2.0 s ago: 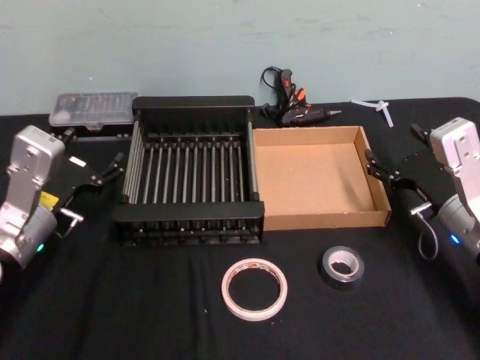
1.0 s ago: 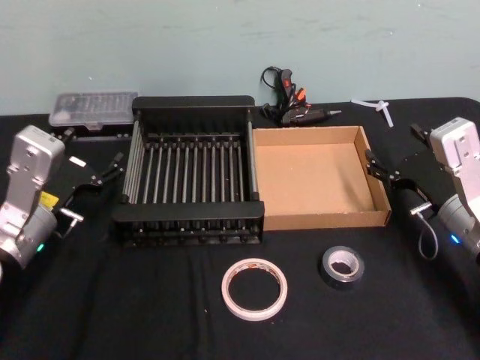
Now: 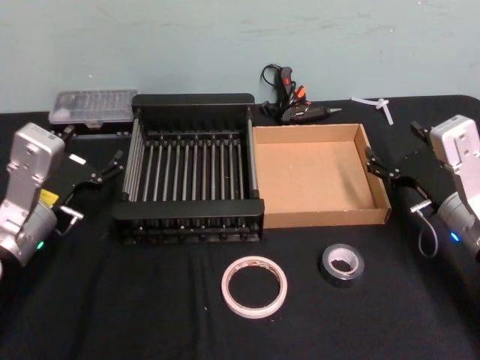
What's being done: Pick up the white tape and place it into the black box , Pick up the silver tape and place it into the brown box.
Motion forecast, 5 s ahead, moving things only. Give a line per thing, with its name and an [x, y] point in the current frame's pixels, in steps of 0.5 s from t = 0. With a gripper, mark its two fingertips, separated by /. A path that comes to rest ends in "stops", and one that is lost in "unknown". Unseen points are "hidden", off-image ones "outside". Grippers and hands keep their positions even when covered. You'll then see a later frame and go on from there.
robot's right gripper: [369, 145]/[412, 123] [369, 145]/[412, 123] [370, 143]/[414, 122] [365, 153]/[408, 131] [356, 177]/[398, 155] [358, 206]/[400, 184] [352, 230]/[392, 208] [346, 244]/[385, 223] [341, 247]/[380, 226] [339, 249]/[377, 228] [339, 249]/[377, 230]

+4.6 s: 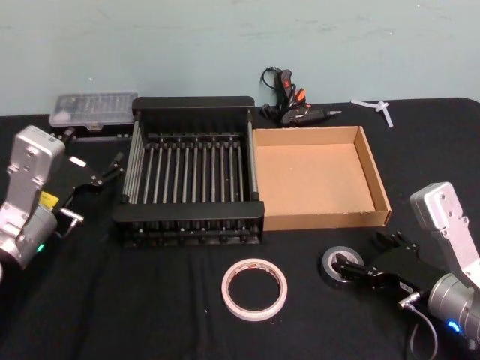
silver tape roll: [342, 267] [342, 267] [342, 267] [343, 265] [346, 262] [349, 260] [350, 243] [349, 208] [342, 173] [332, 159] [324, 164]
robot's right gripper: [339, 250]/[377, 229] [339, 250]/[377, 230] [338, 251]/[376, 232] [342, 249]/[371, 233] [352, 244]/[363, 238] [355, 243]/[362, 240] [358, 226]/[364, 223] [358, 188]/[364, 184] [351, 151]/[358, 148] [339, 140]/[345, 137] [329, 147]/[335, 144]

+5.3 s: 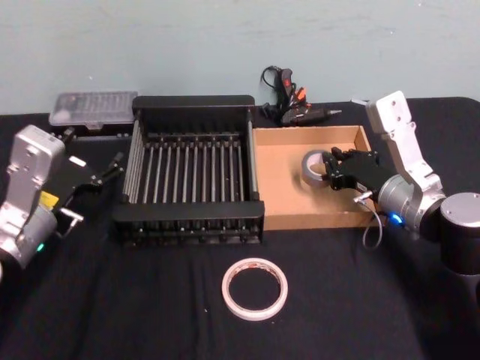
silver tape roll: [320, 169] [320, 173] [320, 177] [319, 181] stops
robot's right gripper: [326, 149]/[332, 146] [323, 150]/[335, 144] [314, 153]/[344, 140] [312, 152]/[349, 135] [316, 155]/[354, 137] [306, 207]/[342, 185] [285, 251]/[319, 225] [268, 270]/[300, 240] [258, 280]/[290, 247] [255, 281]/[286, 249] [255, 282]/[286, 250]

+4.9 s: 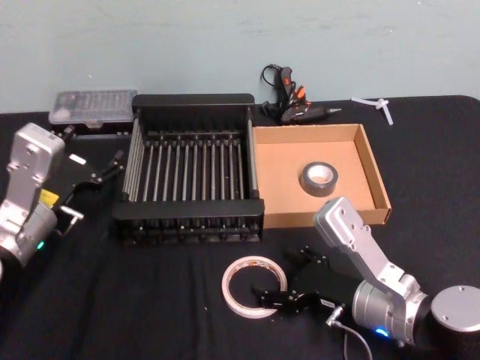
white tape roll: [254, 289] [254, 289] [254, 289] [253, 291] [258, 297] [261, 293] [262, 275] [258, 240] [250, 194] [232, 155] [214, 142]
robot's right gripper: [255, 282]/[286, 250] [256, 282]/[287, 250] [259, 277]/[282, 254] [268, 269]/[276, 261] [271, 268]/[275, 264] [272, 261]/[275, 257] [274, 241]/[278, 238] [275, 210]/[278, 207] [265, 161]/[269, 158] [250, 123]/[253, 120] [227, 114]/[231, 111]

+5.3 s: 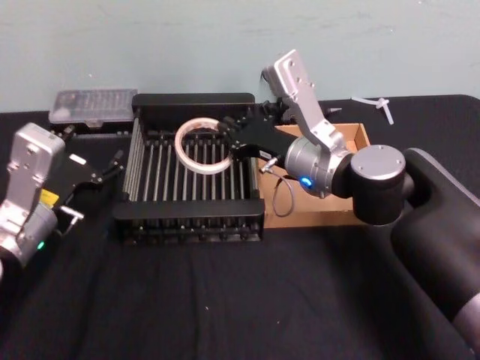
white tape roll: [205, 146] [205, 157] [209, 178] [216, 182] stops
robot's right gripper: [220, 122]/[223, 120] [220, 134]/[223, 131] [218, 135]/[224, 130] [208, 139]/[230, 124] [203, 144]/[236, 121] [203, 144]/[236, 121] [208, 124]/[242, 101] [256, 92]/[296, 73] [315, 106]/[359, 92] [330, 133]/[373, 121] [330, 132]/[373, 120]

